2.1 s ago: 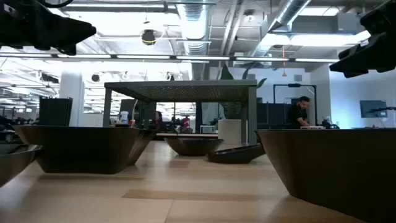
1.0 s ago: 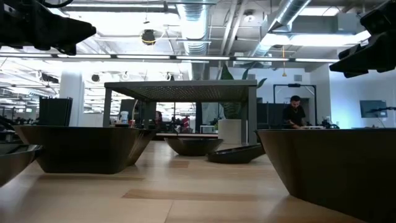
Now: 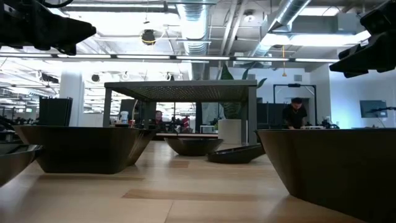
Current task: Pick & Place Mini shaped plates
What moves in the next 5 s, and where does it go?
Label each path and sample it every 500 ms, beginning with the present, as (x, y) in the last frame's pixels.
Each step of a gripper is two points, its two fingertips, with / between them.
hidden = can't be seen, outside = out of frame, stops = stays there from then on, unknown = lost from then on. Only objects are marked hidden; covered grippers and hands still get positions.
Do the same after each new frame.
robot's left gripper: (95, 31)/(91, 28) (95, 30)/(91, 28) (95, 29)/(91, 26) (95, 29)/(90, 24) (99, 19)/(93, 12) (109, 37)/(98, 21) (63, 123)/(45, 114) (61, 136)/(45, 133) (68, 131)/(52, 131) (80, 131)/(65, 134) (77, 140)/(64, 144)
robot's right gripper: (335, 67)/(330, 69) (335, 67)/(330, 69) (335, 67)/(330, 69) (333, 62)/(328, 63) (317, 25)/(315, 30) outside (282, 3)/(271, 20) (271, 8)/(260, 26) (270, 4)/(260, 23) stops

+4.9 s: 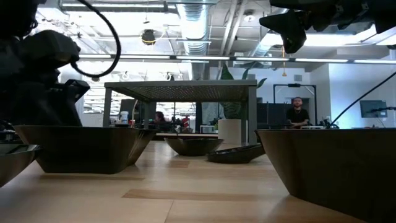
black square mini bowl: hidden (90, 126) (168, 41) (152, 70) (145, 78) stops
robot's left gripper: (80, 136)/(66, 140) (89, 114)/(89, 114) (170, 38)/(169, 38) (153, 72)/(153, 73) (144, 81)/(143, 82) (146, 41)/(143, 43) (94, 81)/(93, 79) (75, 119)/(79, 121) (72, 123)/(77, 125) (56, 141)/(60, 142) (86, 112)/(86, 112)

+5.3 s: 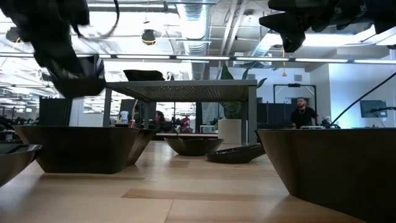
black square mini bowl: (79, 77) (130, 14) (140, 52) (139, 64) (143, 72) (146, 77) stops
black square mini bowl: hidden hidden hidden hidden hidden hidden hidden hidden hidden (234, 48) (219, 53)
robot's left gripper: (80, 72)/(80, 72) outside (144, 56)/(144, 56) (143, 66)/(142, 66) (153, 51)/(153, 52) (128, 7)/outside (125, 3)/outside (126, 2)/outside (132, 12)/(124, 4) (179, 4)/outside (190, 43)/(174, 34)
robot's right gripper: (268, 5)/(259, 20) (267, 5)/(260, 20) (268, 5)/(260, 20) (268, 5)/(259, 20) (267, 6)/(259, 20) (288, 83)/(283, 90) (294, 138)/(292, 136) (297, 151)/(296, 150) (273, 87)/(273, 88) (264, 22)/(263, 23) (219, 33)/(218, 33)

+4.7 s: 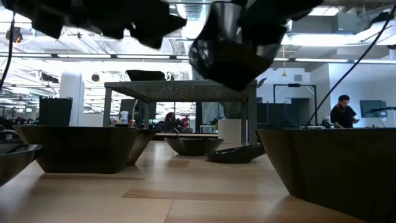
black square mini bowl: (234, 48) (211, 55) (205, 46) (192, 47) (160, 49) (133, 36) (138, 56) (140, 59) (143, 63) (142, 73) (144, 64)
robot's left gripper: (185, 24)/(168, 12) (188, 44)/(171, 36) (184, 42)/(176, 39) (174, 35)/(173, 35) (136, 29)/(135, 29) (115, 17)/(114, 17) (128, 28)/(127, 28) (141, 36)/(141, 36) (141, 57)/(141, 57) (145, 64)/(146, 66) (147, 45)/(148, 46)
robot's right gripper: (239, 25)/(238, 26) (210, 29)/(210, 29) (206, 21)/(206, 22) (196, 22)/(191, 26) (199, 23)/(191, 32) (193, 29)/(187, 35) (190, 46)/(187, 46) (199, 57)/(199, 51) stops

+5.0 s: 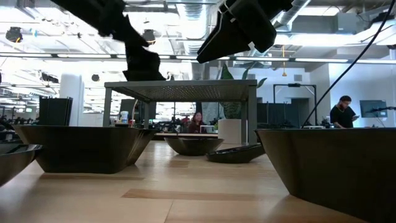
black square mini bowl: (144, 64) (144, 68) (145, 73) (147, 76) stops
black square mini bowl: (86, 148) (86, 148) (86, 148) (86, 148) (86, 148) (86, 148) (86, 148) (86, 148) (86, 148) (74, 147) (87, 145)
robot's left gripper: (147, 45)/(148, 46) (144, 47)/(146, 48) (152, 57)/(154, 59) (153, 47)/(156, 50) outside outside (92, 9)/outside (112, 44)/(84, 19) (102, 112)/(81, 97) (88, 140)/(70, 133) (84, 141)/(74, 137)
robot's right gripper: (198, 60)/(199, 54) (197, 58)/(197, 54) (196, 58)/(196, 54) (195, 58)/(195, 54) (194, 56)/(193, 55) (193, 56)/(194, 56) (195, 51)/(191, 55) (193, 57)/(189, 59) (190, 66)/(188, 68) stops

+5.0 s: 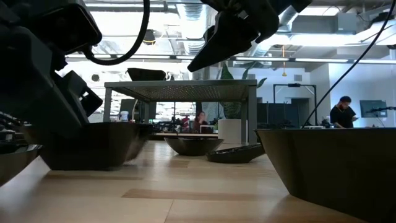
black square mini bowl: (87, 145) (121, 35) (129, 7) (145, 42) (149, 62) (147, 74) stops
robot's left gripper: (84, 141)/(74, 137) outside outside (150, 36)/(150, 36) (154, 57)/(154, 57) (152, 54)/(153, 56) outside outside (149, 70)/(140, 64) (151, 54)/(143, 47) (150, 54)/(142, 47)
robot's right gripper: (192, 66)/(189, 69) (195, 68)/(191, 71) (210, 83)/(210, 88) (213, 80)/(211, 85) (213, 80)/(211, 85) (213, 80)/(211, 85) (212, 80)/(210, 84) (211, 80)/(209, 85) (211, 92)/(206, 94) (210, 137)/(205, 133) (214, 141)/(210, 138)

